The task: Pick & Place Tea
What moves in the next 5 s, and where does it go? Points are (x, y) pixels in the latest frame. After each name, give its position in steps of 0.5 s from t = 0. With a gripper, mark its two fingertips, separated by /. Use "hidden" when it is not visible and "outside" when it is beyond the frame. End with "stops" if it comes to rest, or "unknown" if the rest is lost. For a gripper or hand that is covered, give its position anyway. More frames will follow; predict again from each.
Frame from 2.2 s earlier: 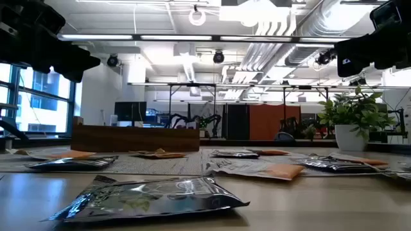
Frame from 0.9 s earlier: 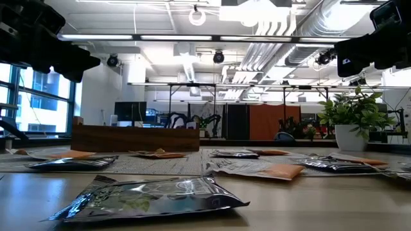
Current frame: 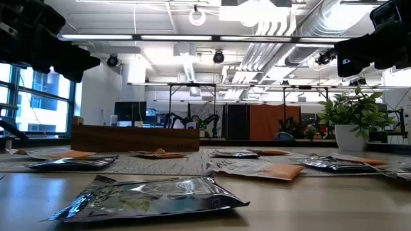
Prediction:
robot's left gripper: (98, 64)/(88, 58) (98, 65)/(88, 58) (98, 65)/(88, 58) (98, 64)/(88, 58) (98, 64)/(88, 58) (98, 64)/(88, 58) (98, 64)/(88, 58) (98, 64)/(88, 58) (100, 61)/(91, 54) (100, 64)/(91, 58) (107, 49)/(102, 41)
robot's right gripper: (336, 48)/(335, 48) (336, 48)/(335, 48) (336, 48)/(335, 48) (336, 48)/(335, 48) (336, 48)/(335, 48) (336, 48)/(335, 48) (336, 48)/(335, 48) (336, 48)/(335, 48) (332, 44)/(331, 45) (333, 42)/(332, 42) (325, 25)/(324, 26)

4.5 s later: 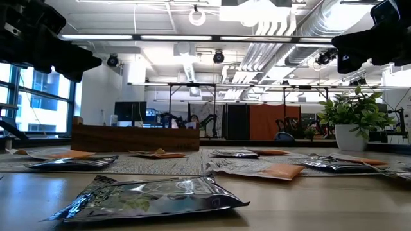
white and orange tea packet: (267, 152) (267, 152) (267, 152) (267, 152) (266, 152) (256, 145) (220, 123) (173, 105) (171, 120) (170, 129) (170, 132)
robot's left gripper: (100, 64)/(91, 58) (107, 49)/(102, 41) (108, 11)/(106, 2) (120, 31)/(122, 25) (121, 36)/(124, 31) (121, 36)/(124, 30) (121, 35)/(124, 29) (121, 35)/(124, 29) (121, 36)/(124, 30) (121, 35)/(124, 30) (112, 49)/(110, 35)
robot's right gripper: (333, 42)/(332, 42) (325, 25)/(324, 26) (298, 37)/(296, 41) (269, 126)/(270, 127) (264, 156)/(265, 155) (266, 158)/(266, 158) (219, 83)/(219, 83) (174, 92)/(174, 92) (172, 104)/(172, 104) (173, 104)/(174, 101) (156, 95)/(156, 93)

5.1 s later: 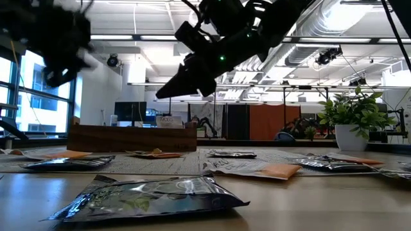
white and orange tea packet: (48, 154) (48, 154) (48, 154) (49, 154) (57, 153) (82, 145) (108, 137) (119, 133) (120, 132) (123, 132) (166, 113)
robot's left gripper: (91, 72)/(91, 57) (20, 141)/(32, 132) (6, 155)/(21, 145) (9, 158)/(16, 153) (27, 148)/(27, 148) (49, 135)/(49, 135) (91, 124)/(91, 124) (102, 117)/(102, 117) (104, 117)/(104, 117) (104, 117)/(107, 114) (105, 117)/(108, 114)
robot's right gripper: (157, 97)/(158, 95) (158, 99)/(159, 97) (163, 106)/(164, 103) (163, 106)/(164, 103) (163, 106)/(164, 103) (156, 95)/(157, 97) (133, 100)/(136, 107) (121, 111)/(124, 117) (122, 113)/(123, 114) (128, 116)/(128, 117) (176, 81)/(176, 81)

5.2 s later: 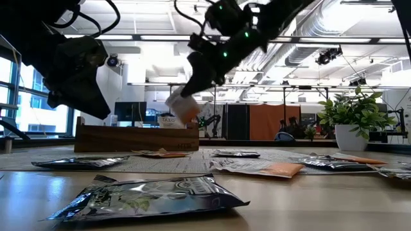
white and orange tea packet: (183, 105) (172, 109) (174, 114) (175, 120) (176, 127) (175, 132) stops
white and orange tea packet: (352, 158) (352, 158) (352, 158) (352, 158) (352, 158) (352, 158) (352, 158) (352, 158) (351, 157) (344, 152) (326, 152)
robot's right gripper: (182, 95)/(182, 95) (174, 97)/(174, 97) (174, 104)/(174, 104) (174, 105)/(176, 106) (171, 99)/(173, 99) (179, 120)/(179, 120) (177, 109)/(177, 109) (226, 66)/(225, 66) (324, 127)/(318, 127) (341, 163)/(337, 162) (314, 151)/(314, 151)

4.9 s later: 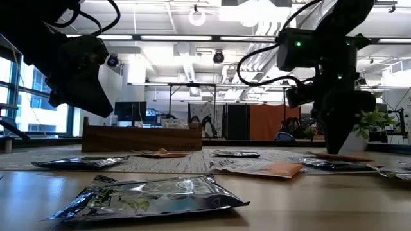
white and orange tea packet: (340, 157) (267, 135) (194, 114) (177, 120) (176, 126) (176, 126) stops
white and orange tea packet: (257, 167) (257, 167) (257, 167) (257, 167) (257, 167) (257, 167) (257, 167) (255, 165) (193, 92) (180, 117) (177, 117)
robot's right gripper: (333, 161)/(332, 161) (207, 63)/(207, 63) (190, 97)/(190, 97) (191, 104)/(191, 104) (185, 95)/(188, 93) (225, 99)/(215, 105) (238, 164)/(228, 163) (240, 179)/(239, 179) (189, 74)/(189, 73) (189, 104)/(189, 104) (185, 107)/(185, 107)

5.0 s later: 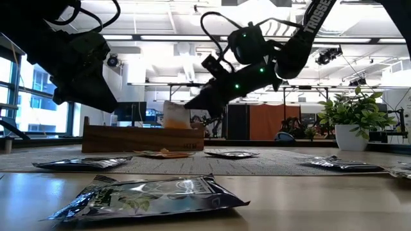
white and orange tea packet: (177, 117) (178, 124) (177, 135) stops
white and orange tea packet: hidden hidden hidden hidden hidden hidden hidden hidden hidden (278, 94) (227, 105)
robot's right gripper: (185, 107)/(185, 107) (186, 108)/(186, 108) (185, 109)/(186, 107) (188, 80)/(188, 77) (361, 88)/(351, 95) outside outside outside outside (284, 74)/(284, 75) (211, 56)/(211, 56)

